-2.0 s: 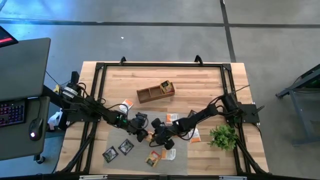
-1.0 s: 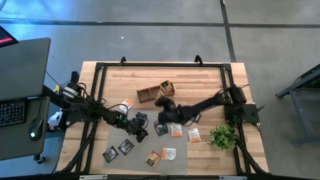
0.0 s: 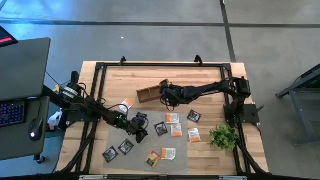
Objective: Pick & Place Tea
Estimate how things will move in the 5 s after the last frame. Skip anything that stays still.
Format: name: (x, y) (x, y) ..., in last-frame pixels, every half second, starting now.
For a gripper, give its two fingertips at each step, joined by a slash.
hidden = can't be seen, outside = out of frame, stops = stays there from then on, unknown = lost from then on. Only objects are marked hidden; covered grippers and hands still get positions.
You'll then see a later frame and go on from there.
yellow tea packet: hidden hidden hidden (167, 92) (167, 92) (167, 93) (167, 94) (167, 90) (166, 86) (166, 84) (166, 83)
robot's left gripper: (147, 133)/(148, 135) (147, 133)/(148, 135) (147, 133)/(148, 135) (147, 133)/(148, 135) (147, 133)/(148, 135) (147, 133)/(148, 135) (148, 132)/(148, 134) (149, 133)/(150, 135) (149, 133)/(150, 135) (149, 134)/(150, 136) (153, 126)/(153, 128)
robot's right gripper: (172, 86)/(171, 86) (168, 88)/(166, 87) (172, 78)/(171, 77) (171, 93)/(171, 92) (168, 100)/(168, 96) (171, 99)/(171, 93) (169, 97)/(169, 93) (170, 93)/(170, 91) (168, 90)/(168, 90) (168, 83)/(168, 83) (169, 84)/(169, 84)

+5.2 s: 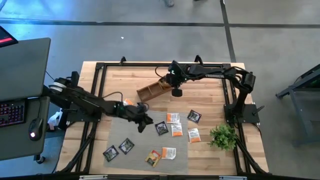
black tea packet: (194, 116) (194, 116) (194, 116) (194, 116) (194, 116) (194, 116) (194, 116) (194, 116) (189, 111) (174, 105) (159, 105)
robot's left gripper: (153, 120)/(153, 122) (148, 103)/(149, 105) (145, 97)/(146, 98) (142, 94)/(143, 96) stops
robot's right gripper: (169, 85)/(169, 85) (168, 80)/(168, 77) (163, 81)/(162, 76) (168, 107)/(167, 103) (165, 118)/(164, 114) (173, 115)/(172, 111) (192, 112)/(191, 108) (194, 113)/(193, 110) (195, 109)/(194, 108) (165, 87)/(165, 87) (160, 98)/(160, 97)

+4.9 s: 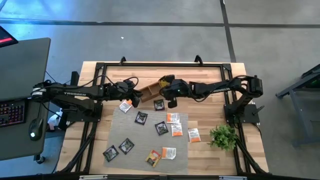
black tea packet: (159, 105) (159, 105) (159, 105) (159, 105) (158, 104) (158, 101) (157, 97) (157, 90) stops
robot's right gripper: (160, 92)/(160, 91) (162, 104)/(161, 99) (162, 100)/(163, 95) (161, 101)/(163, 96) (161, 102)/(163, 97) (162, 100)/(163, 99) (159, 97)/(159, 97) (159, 85)/(159, 85) (158, 84)/(158, 84) (157, 85)/(157, 85) (158, 85)/(158, 83)

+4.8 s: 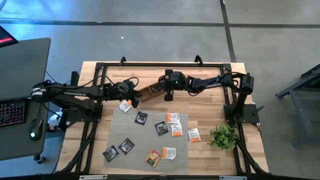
robot's right gripper: (157, 86)/(157, 85) (163, 80)/(163, 77) (163, 71)/(164, 68) (165, 75)/(166, 72) (167, 73)/(168, 71) (163, 74)/(164, 72) (167, 77)/(168, 75) (166, 76)/(167, 73) (168, 107)/(167, 104) (167, 127)/(165, 123) (164, 125)/(162, 119)

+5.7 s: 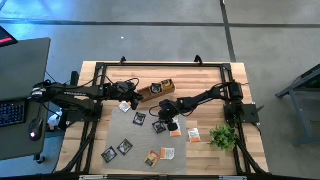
black tea packet: (159, 127) (160, 125) (161, 123) (161, 123) (159, 123) (159, 123) (159, 108) (156, 91) (156, 88) stops
robot's left gripper: (142, 96)/(143, 98) (142, 96)/(143, 98) (142, 96)/(143, 98) (142, 96)/(143, 98) (142, 96)/(143, 98) (142, 98)/(143, 100) (144, 102)/(144, 104) stops
robot's right gripper: (163, 123)/(162, 120) (163, 118)/(163, 118) (161, 116)/(161, 116) (159, 122)/(158, 117) (161, 123)/(160, 118) (161, 122)/(161, 122) (158, 99)/(158, 98) (157, 84)/(157, 84) (156, 85)/(156, 85) (156, 88)/(155, 86) (156, 89)/(155, 85)

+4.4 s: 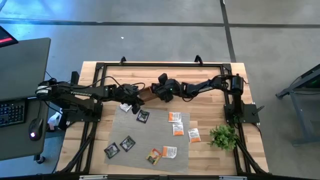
black tea packet: (143, 116) (143, 116) (143, 116) (143, 116) (143, 116) (143, 115) (142, 115) (145, 111) (150, 102) (154, 96) (158, 91)
robot's left gripper: (143, 102)/(144, 104) (143, 102)/(144, 104) (142, 110)/(143, 112) (139, 121)/(139, 123) stops
robot's right gripper: (156, 87)/(156, 86) (156, 88)/(155, 84) (151, 108)/(149, 104) (151, 113)/(151, 109) (149, 116)/(150, 112) (146, 113)/(147, 109) (146, 112)/(147, 110) (146, 111)/(146, 111) (155, 92)/(155, 92) (158, 88)/(158, 88) (158, 87)/(158, 87)

